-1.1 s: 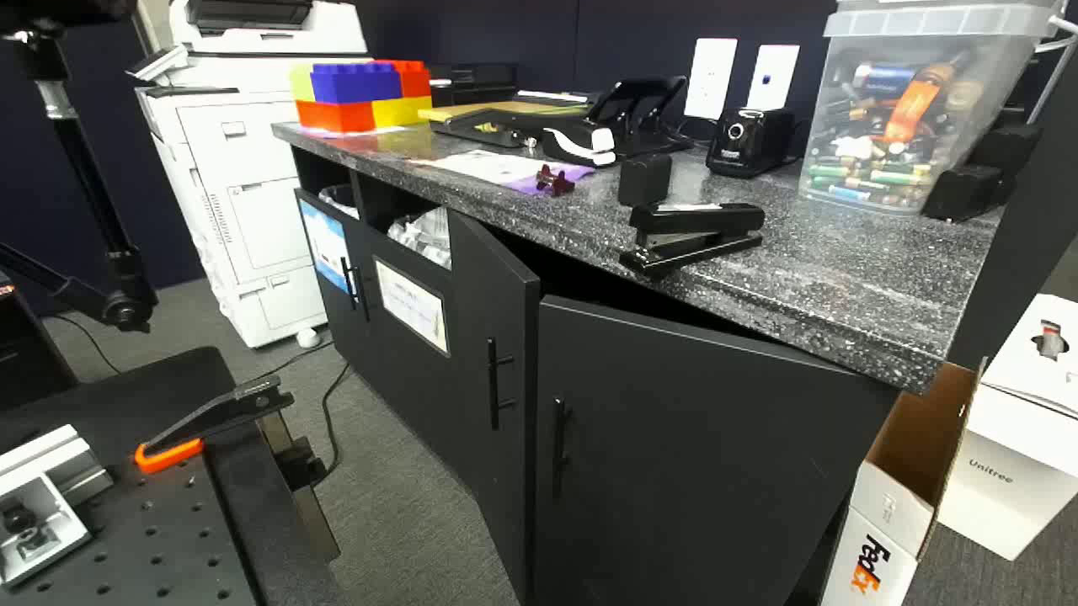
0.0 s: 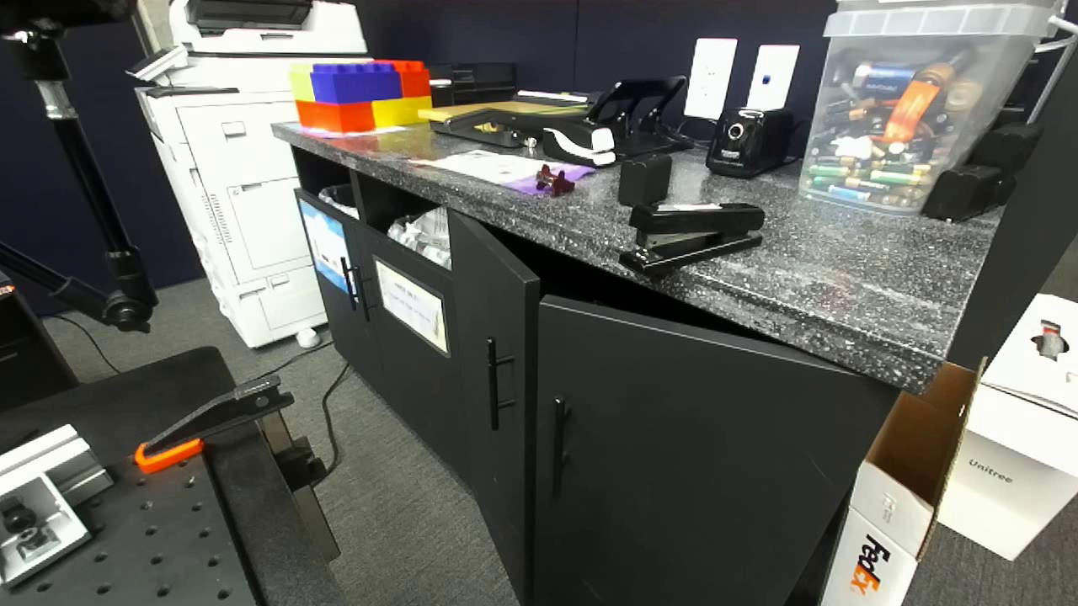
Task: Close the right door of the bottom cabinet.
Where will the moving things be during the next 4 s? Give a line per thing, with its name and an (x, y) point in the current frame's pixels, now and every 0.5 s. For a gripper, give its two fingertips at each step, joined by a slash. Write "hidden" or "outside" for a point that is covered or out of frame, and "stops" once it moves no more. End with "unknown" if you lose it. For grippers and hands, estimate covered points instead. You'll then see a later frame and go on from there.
black cabinet door with bar handle: (691, 461) (691, 461) (691, 461) (691, 461) (691, 461) (691, 461) (699, 459) (707, 458) (714, 456)
black two-finger gripper: outside outside outside outside (428, 284)/(534, 334) (500, 342)/(587, 387) (542, 348)/(622, 391) (583, 355)/(657, 394) (620, 360)/(687, 397)

